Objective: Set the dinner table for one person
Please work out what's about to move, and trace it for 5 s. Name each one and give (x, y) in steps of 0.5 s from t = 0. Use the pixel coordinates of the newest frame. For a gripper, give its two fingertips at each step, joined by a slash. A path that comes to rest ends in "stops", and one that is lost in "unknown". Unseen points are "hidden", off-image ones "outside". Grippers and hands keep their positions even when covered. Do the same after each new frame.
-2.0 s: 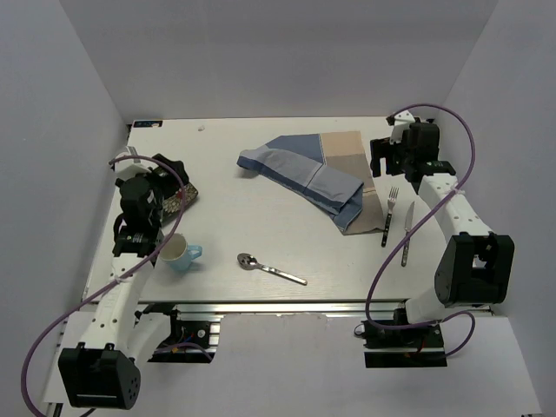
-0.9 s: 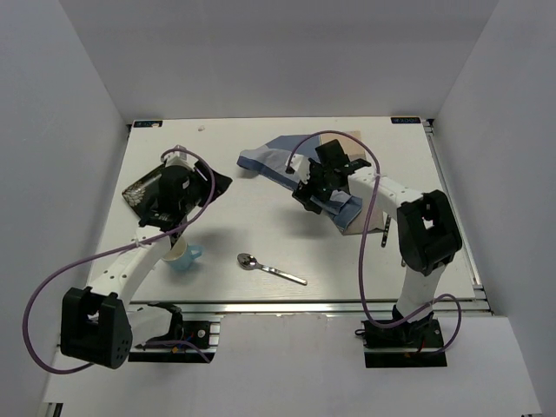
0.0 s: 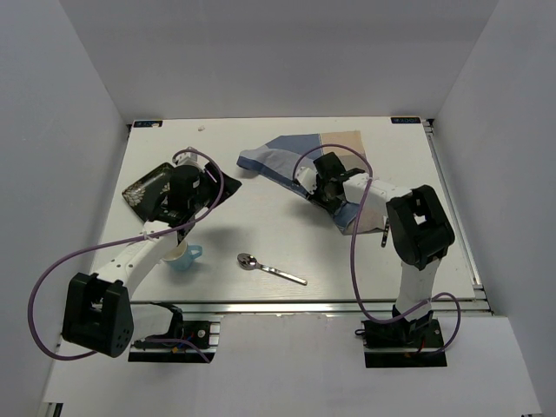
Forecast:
blue and tan checked placemat: (318, 178) (317, 177) (294, 192) (292, 195) (292, 195) (292, 195) (291, 195) (301, 194) (297, 196) stops
robot's left gripper: (229, 190)/(240, 183) (228, 190)/(239, 182) (214, 185)/(227, 177) (215, 189)/(228, 181) (221, 196)/(235, 190) (218, 197)/(232, 191) (216, 200)/(230, 194) (215, 203)/(229, 197) (214, 203)/(228, 197) (213, 202)/(227, 197) (220, 186)/(220, 186)
robot's right gripper: (328, 208)/(331, 203) (316, 198)/(316, 198) (245, 210)/(248, 203) (267, 179)/(278, 170) (360, 164)/(379, 163) (355, 173)/(367, 173) (358, 176)/(358, 176) (371, 183)/(371, 183) (369, 187)/(369, 187) (366, 188)/(369, 188) (374, 179)/(396, 175)

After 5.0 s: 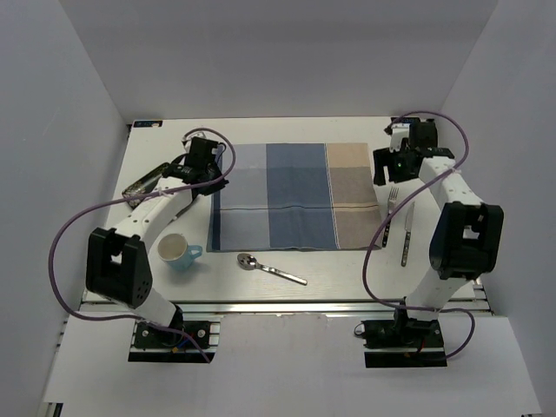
metal fork: (389, 216) (389, 216) (390, 216) (382, 199) (291, 194) (247, 198) (244, 207) stops
robot's left gripper: (220, 185)/(220, 185) (210, 175)/(216, 172) (208, 182)/(214, 178) (206, 180)/(212, 176) (203, 177)/(209, 173) (194, 180)/(200, 176) (192, 183)/(198, 179) (189, 182)/(195, 178) (183, 172)/(183, 172) (177, 170)/(183, 165) (177, 173)/(183, 168)
robot's right gripper: (376, 182)/(396, 178) (386, 222)/(398, 221) (388, 219)/(393, 219) (385, 204)/(386, 204) (282, 200)/(283, 200) (245, 199)/(246, 200) (243, 209)/(245, 209) (239, 205)/(249, 207) (240, 215)/(251, 200) (230, 260)/(224, 237) (199, 257)/(200, 236)

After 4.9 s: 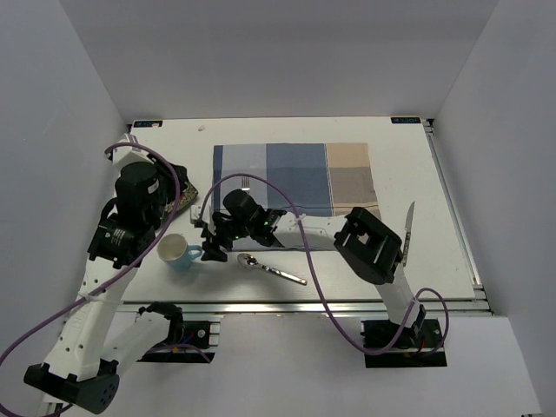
light blue mug: (178, 252) (178, 252) (177, 253) (179, 254) (191, 228) (275, 178) (336, 151) (343, 144) stops
robot's left gripper: (176, 172)/(183, 167) (177, 176)/(184, 171) (180, 176)/(187, 172) (179, 175)/(186, 170) (178, 164)/(185, 159) (190, 161)/(196, 157) (196, 169)/(202, 164) (197, 175)/(203, 171) (198, 181)/(204, 176) (194, 189)/(204, 179) (159, 216)/(165, 203)
robot's right gripper: (201, 259)/(201, 238) (191, 258)/(191, 244) (192, 256)/(192, 252) (193, 255)/(193, 251) (206, 233)/(207, 228) (289, 186)/(291, 183) (347, 157)/(351, 155) (349, 152)/(352, 151) (348, 159)/(353, 157) (353, 156)/(375, 146) (368, 160)/(382, 146)

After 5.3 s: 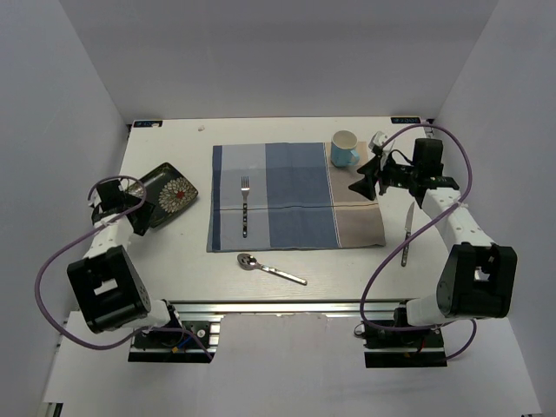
dark square floral plate: (161, 195) (161, 195) (161, 192) (162, 192) (163, 186) (185, 175) (232, 168) (283, 176) (296, 189) (293, 194) (292, 195)
robot's left gripper: (149, 223)/(155, 210) (144, 226)/(152, 214) (139, 212)/(140, 209) (144, 211)/(144, 211) (147, 205)/(147, 205) (150, 192)/(150, 192) (208, 178)/(208, 178) (262, 183)/(262, 183) (270, 190)/(270, 190) (267, 198)/(267, 198) (260, 197)/(269, 189)
robot's right gripper: (349, 185)/(357, 171) (347, 189)/(356, 175) (347, 189)/(356, 175) (347, 187)/(356, 174) (345, 188)/(353, 175) (344, 188)/(352, 176) (346, 184)/(353, 172) (358, 176)/(368, 164) (357, 179)/(368, 168) (357, 182)/(368, 171) (356, 186)/(368, 174)

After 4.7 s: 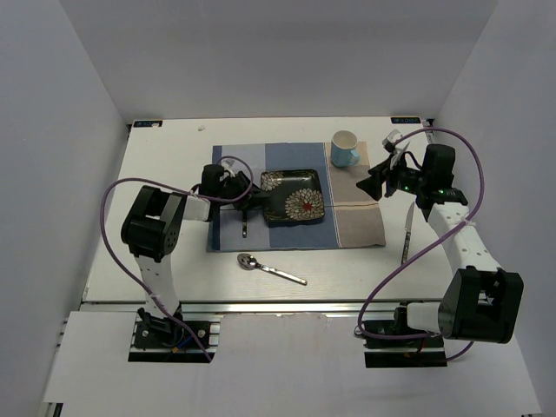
metal table knife: (407, 234) (407, 234) (407, 234) (407, 234) (407, 234) (405, 230) (399, 220) (364, 209) (347, 201) stops
robot's left gripper: (264, 201)/(269, 195) (250, 178)/(261, 172) (208, 171)/(218, 164) (203, 183)/(214, 175) (201, 186)/(211, 177) (199, 188)/(209, 179) (199, 188)/(209, 178) (199, 190)/(209, 180) (198, 194)/(207, 183) (196, 194)/(205, 183) (194, 191)/(202, 182)
robot's right gripper: (357, 183)/(368, 171) (359, 188)/(371, 178) (390, 210)/(401, 208) (403, 228)/(419, 227) (402, 237)/(414, 236) (406, 237)/(408, 237) (401, 222)/(402, 222) (359, 212)/(360, 212) (347, 203)/(348, 203) (349, 203)/(352, 203) (344, 194)/(348, 193)

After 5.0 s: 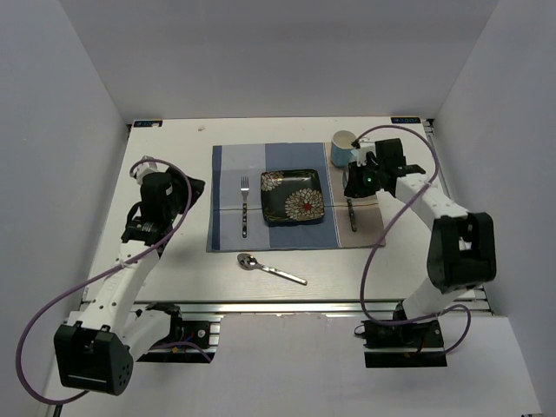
metal spoon: (270, 269) (270, 269) (270, 269) (270, 264) (276, 271) (319, 203) (351, 199) stops
robot's left gripper: (194, 191)/(202, 182) (190, 186)/(197, 179) (184, 193)/(191, 186) (181, 197)/(188, 190) (182, 195)/(189, 187) (186, 191)/(193, 183) (191, 189)/(198, 182) (192, 191)/(199, 183) (192, 191)/(199, 183) (192, 192)/(203, 181) (193, 180)/(209, 168)
robot's right gripper: (344, 194)/(348, 193) (287, 258)/(288, 249) (273, 277)/(275, 265) (269, 268)/(270, 264) (276, 274)/(276, 271) (313, 205)/(315, 203) (349, 200)/(352, 199) (352, 195)/(354, 195) (349, 197)/(357, 197) (347, 187)/(368, 182) (349, 169)/(372, 159)

